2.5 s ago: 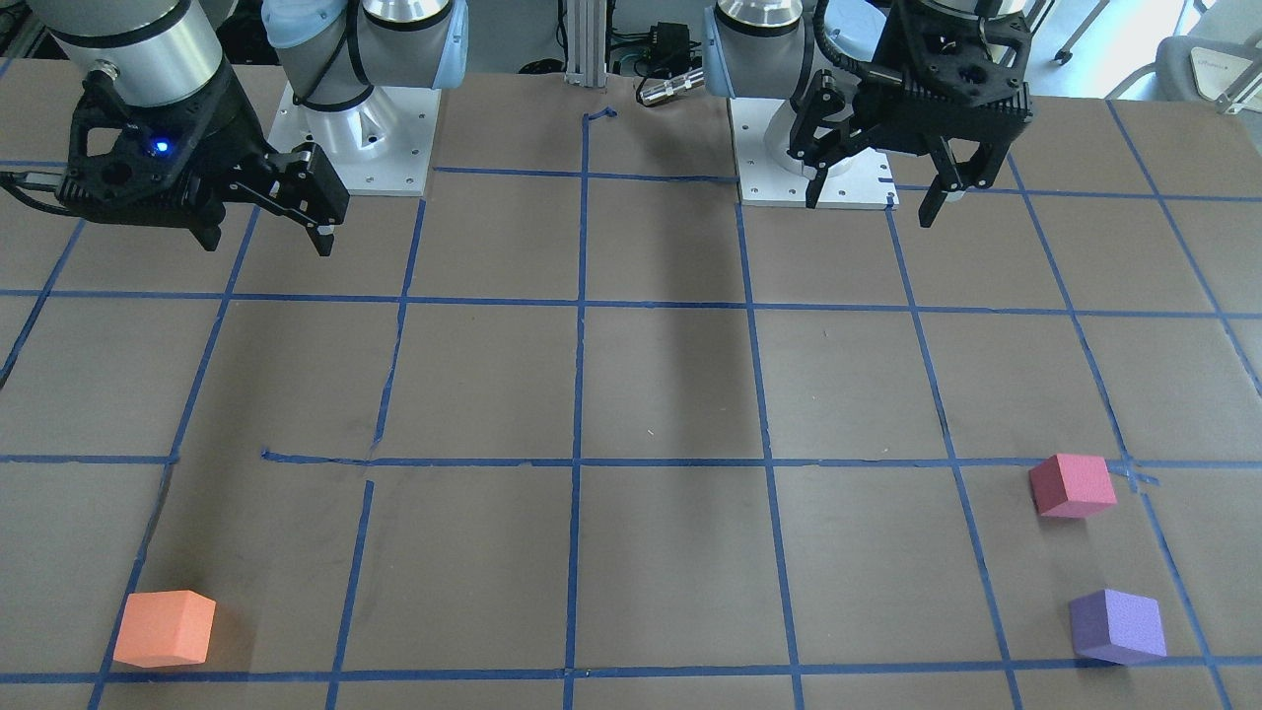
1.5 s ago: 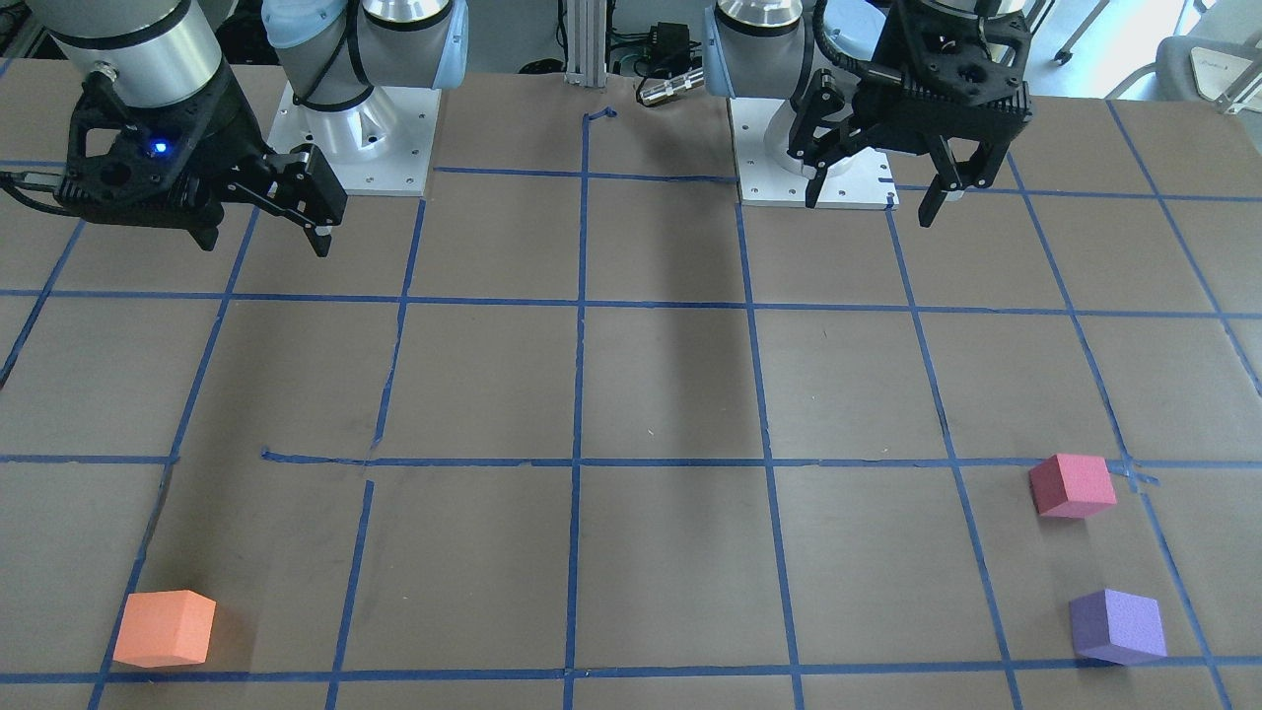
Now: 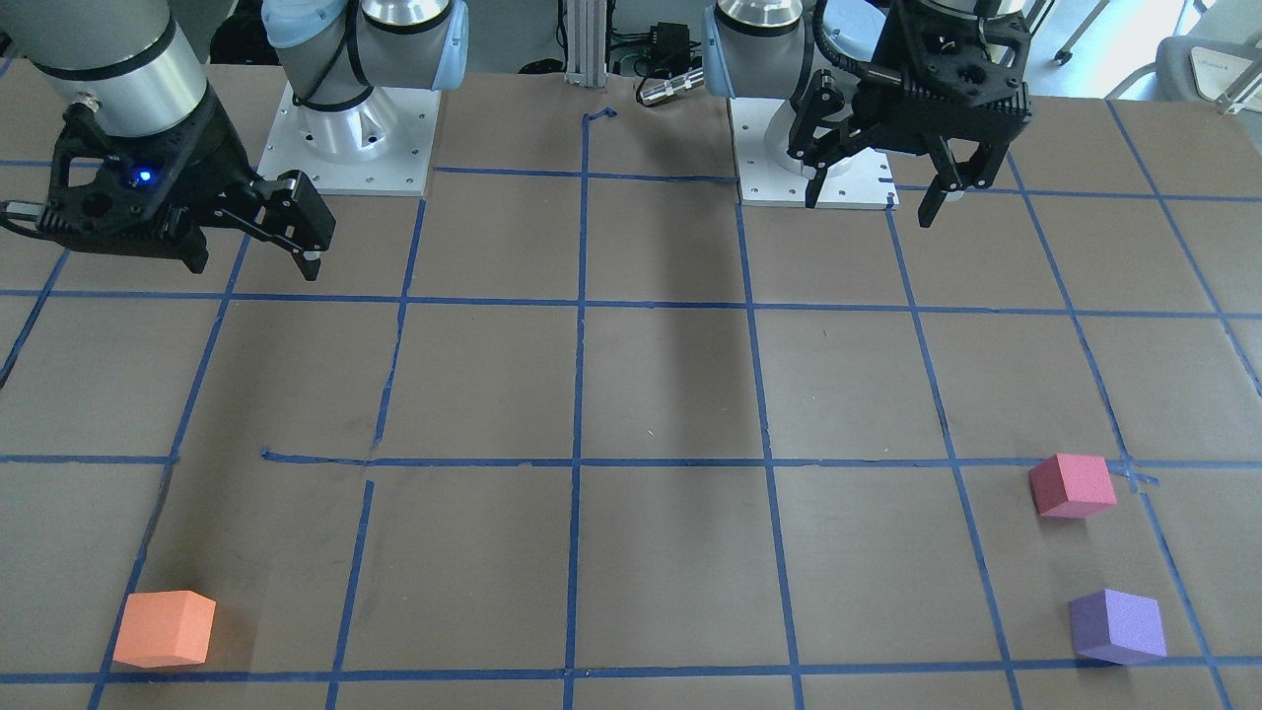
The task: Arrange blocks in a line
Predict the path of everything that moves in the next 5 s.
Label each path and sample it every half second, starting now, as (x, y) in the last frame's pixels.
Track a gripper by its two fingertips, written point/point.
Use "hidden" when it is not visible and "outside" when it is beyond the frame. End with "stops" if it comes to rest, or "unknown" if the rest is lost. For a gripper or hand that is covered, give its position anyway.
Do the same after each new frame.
orange block: (166, 629) (166, 629) (166, 629) (166, 629) (162, 633) (153, 641) (145, 650) (295, 621) (463, 604) (583, 611) (602, 611)
robot's right gripper: (303, 280)/(198, 272) (216, 366)/(108, 378) (189, 514)/(81, 536) (195, 592)/(93, 616) (186, 613)/(87, 637) (187, 628)/(103, 647) (164, 646)/(102, 658) (314, 616)/(257, 618) (502, 588)/(452, 585) (607, 605)/(559, 605) (621, 608)/(573, 610)

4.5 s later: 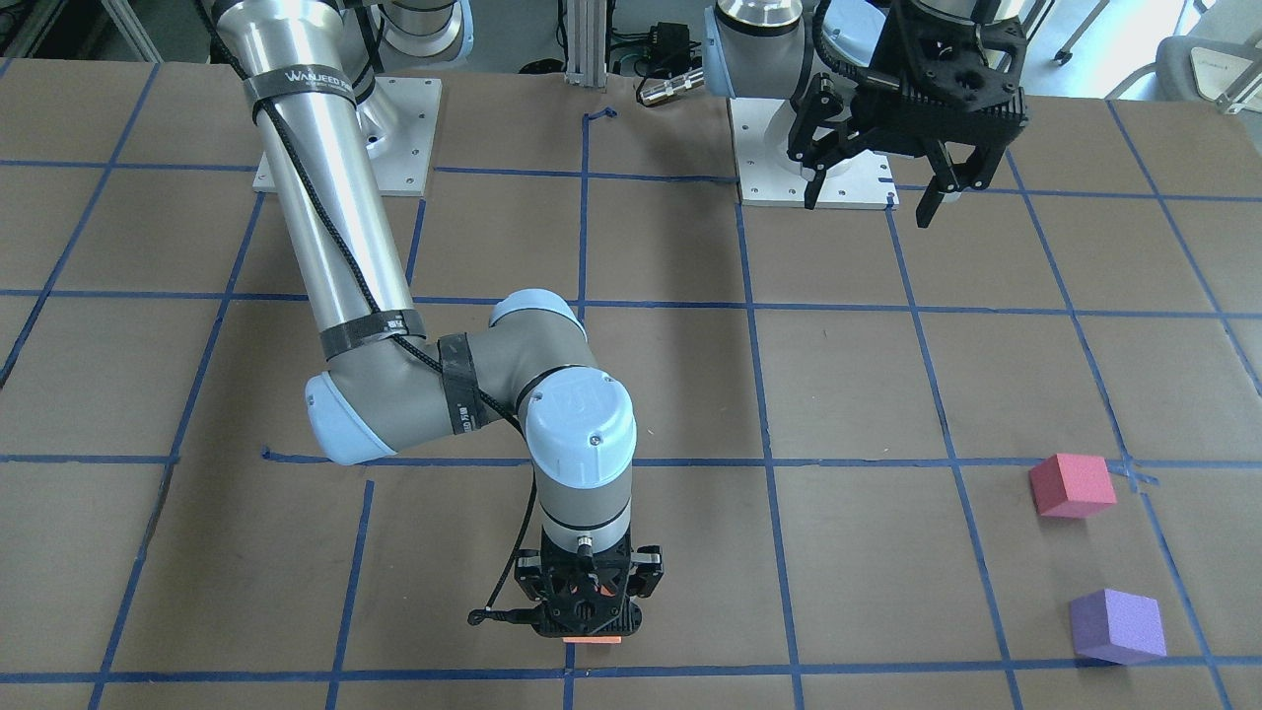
robot's left gripper: (915, 222)/(812, 206) (915, 221)/(812, 205) (915, 221)/(813, 205) (915, 220)/(813, 204) (931, 233)/(826, 219) (896, 302)/(792, 287) (744, 444)/(651, 427) (672, 527)/(590, 508) (650, 552)/(573, 535) (636, 567)/(564, 551) (603, 578)/(584, 575)
robot's right gripper: (611, 605)/(562, 606) (621, 608)/(574, 610) (635, 605)/(566, 608) (639, 569)/(556, 570) (552, 518)/(457, 518) (394, 420)/(288, 434) (330, 364)/(229, 377) (319, 368)/(213, 379) (319, 365)/(212, 376) (317, 346)/(208, 356) (320, 299)/(214, 307)

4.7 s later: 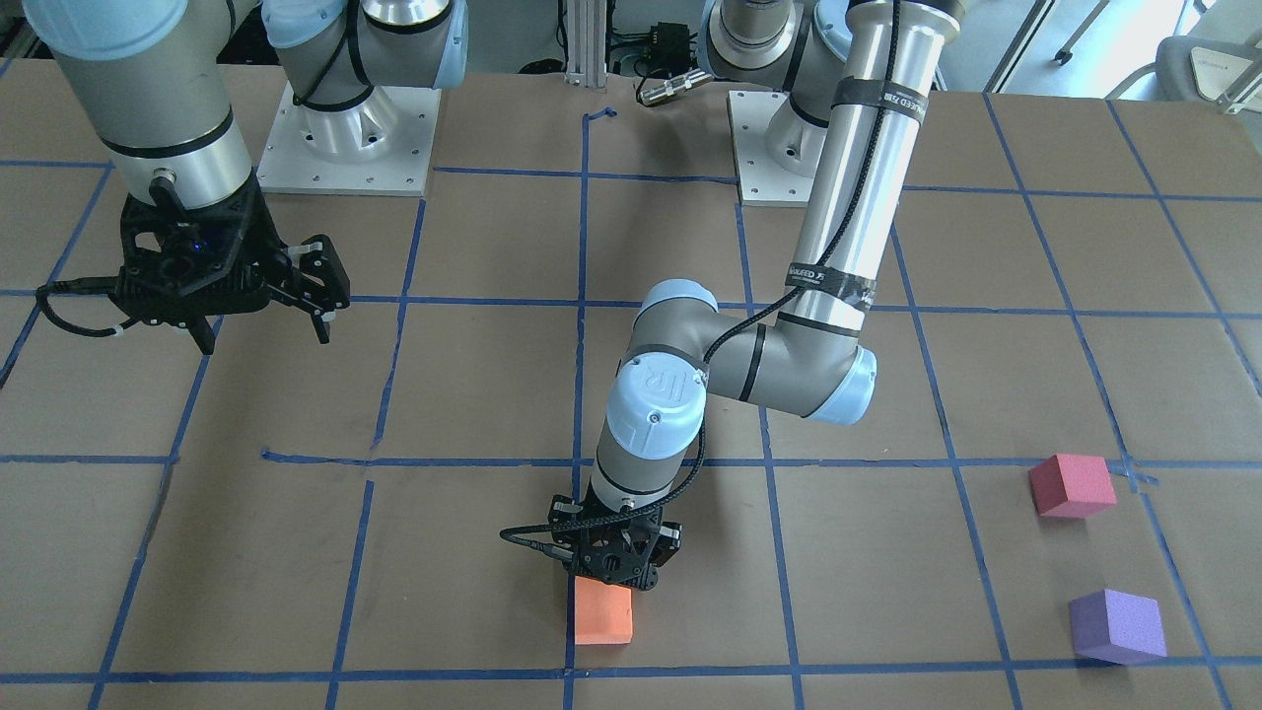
orange block: (603, 607) (607, 618) (610, 628) (613, 639) (622, 643) (631, 647) (633, 649) (636, 651) stops
robot's left gripper: (624, 570)/(573, 558) (593, 585)/(589, 584) (594, 593)/(590, 592) (624, 606)/(559, 597) (639, 607)/(560, 592) (668, 640)/(590, 625) (688, 674)/(608, 660) (701, 689)/(621, 679) (702, 675)/(624, 690) (683, 639)/(614, 671) (675, 646)/(605, 679)
robot's right gripper: (317, 335)/(209, 345) (325, 268)/(220, 274) (332, 197)/(230, 198) (341, 184)/(242, 187) (342, 185)/(243, 188) (354, 191)/(258, 197) (359, 195)/(263, 201) (355, 196)/(258, 202) (350, 207)/(252, 209) stops

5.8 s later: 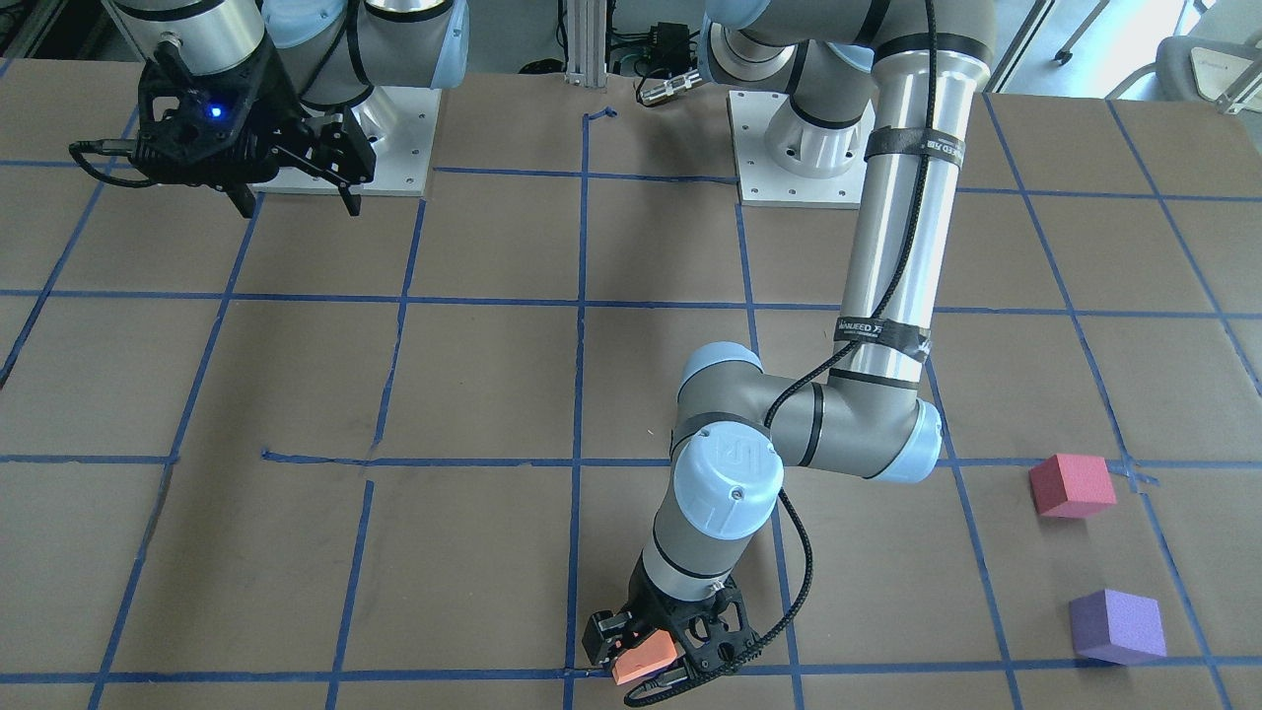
orange block: (643, 653) (798, 607) (953, 562) (1063, 540) (1131, 539) (1143, 545) (1116, 555) (1097, 546) (1091, 540) (1087, 536) (1085, 532)
robot's left gripper: (669, 638)/(604, 666) (701, 626)/(654, 642) (898, 585)/(849, 591) (1110, 529)/(1060, 522) (1174, 546)/(1125, 533) (1162, 564)/(1114, 551) (1130, 568)/(1087, 558) (1107, 557)/(1067, 550) (1099, 548)/(1060, 542) (1110, 542)/(1051, 532) (1149, 492)/(1079, 479)

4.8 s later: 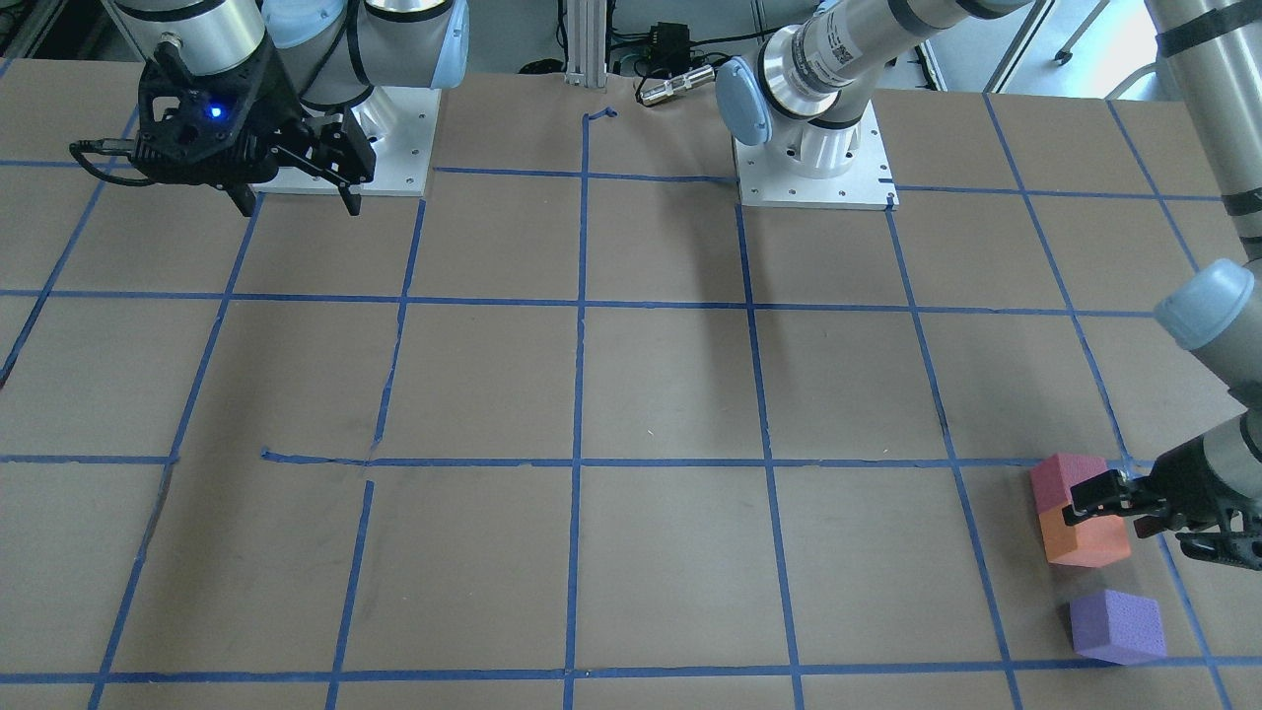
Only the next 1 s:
robot's left gripper: (1136, 523)/(1069, 512) (1162, 412)/(1078, 395) (1040, 326)/(938, 305)

